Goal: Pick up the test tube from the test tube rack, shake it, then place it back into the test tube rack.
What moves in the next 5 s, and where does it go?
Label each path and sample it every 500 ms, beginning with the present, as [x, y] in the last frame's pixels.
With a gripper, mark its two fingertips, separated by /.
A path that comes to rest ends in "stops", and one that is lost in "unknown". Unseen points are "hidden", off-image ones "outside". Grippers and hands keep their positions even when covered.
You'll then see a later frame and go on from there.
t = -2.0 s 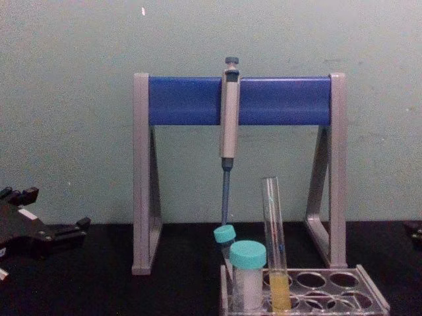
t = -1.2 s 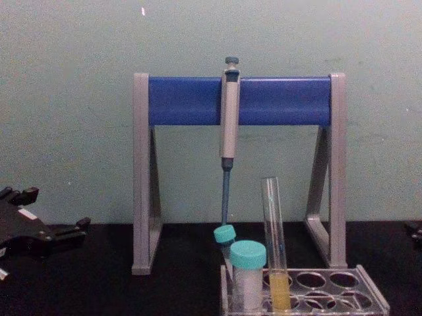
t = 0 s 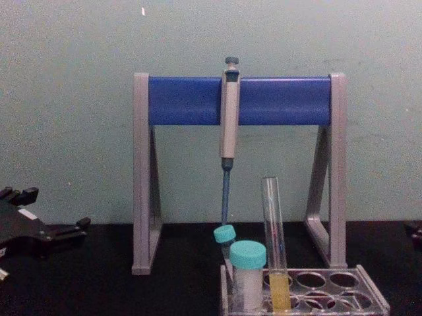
robot's right gripper: [410, 226]/outside [410, 227]/outside [402, 239]/outside [358, 257]/[404, 228] [301, 250]/[343, 223] [269, 230]/[310, 208] [257, 231]/[296, 209] [245, 234]/[283, 212] [243, 233]/[281, 211] [246, 231]/[279, 212] [256, 225]/[271, 217]

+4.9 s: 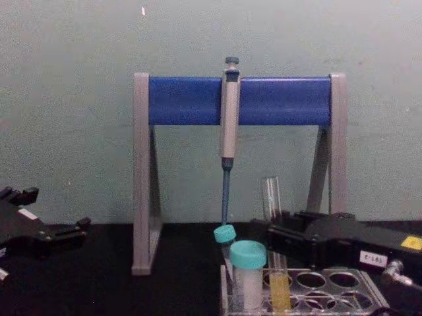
glass test tube with yellow liquid: [276, 254] [276, 254] [276, 250] [277, 246] [282, 224] [296, 185] [323, 170] [332, 174] [340, 196] [291, 180] [308, 166]
robot's right gripper: [253, 226]/[273, 215] [261, 224]/[270, 219] [261, 224]/[270, 219] [264, 214]/[273, 209] [271, 183]/[281, 178] [288, 141]/[298, 138] [316, 129]/[328, 127] [324, 133]/[336, 131] [330, 149]/[341, 146] [285, 137]/[296, 135] [302, 125]/[314, 123]

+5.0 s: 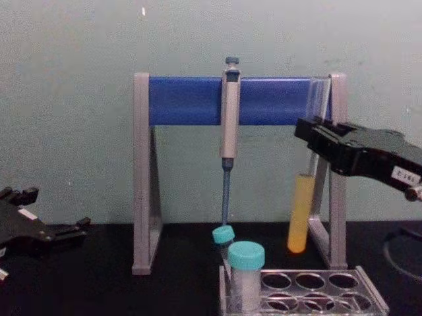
glass test tube with yellow liquid: [308, 166] [330, 180] [341, 189] [306, 174] [317, 163] [349, 177] [314, 188] [313, 168] [322, 161] [325, 159] [316, 170]
robot's right gripper: [302, 125]/[314, 123] [331, 124]/[343, 121] [328, 148]/[339, 145] [290, 131]/[302, 129] [311, 121]/[323, 119] [344, 129]/[356, 125] [303, 150]/[314, 146] [306, 122]/[318, 120] [319, 120]/[331, 118] [319, 119]/[331, 117] [314, 125]/[325, 123]

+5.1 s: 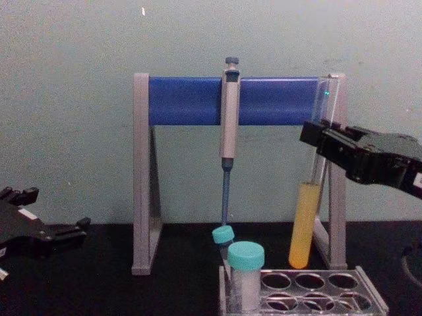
glass test tube with yellow liquid: [313, 173] [300, 194] [296, 208] [290, 220] [285, 235] [284, 245] [284, 249] [284, 253] [275, 255] stops
robot's right gripper: [308, 128]/[319, 126] [293, 147]/[304, 143] [287, 164]/[298, 160] [280, 174]/[291, 169] [274, 196]/[285, 190] [273, 215]/[284, 210] [273, 227]/[284, 221] [273, 227]/[284, 222] [261, 231]/[291, 216] [254, 236]/[300, 213] [255, 218]/[301, 195]

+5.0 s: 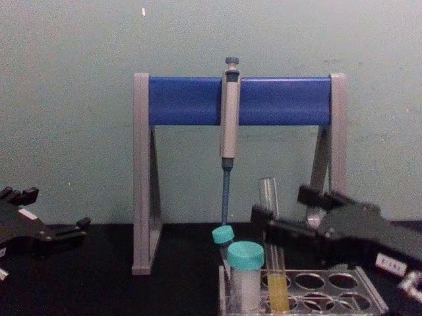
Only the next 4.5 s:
robot's right gripper: [255, 218]/[301, 195] [321, 130]/[378, 113] [400, 195]/outside [394, 273]/outside [391, 286]/outside stops

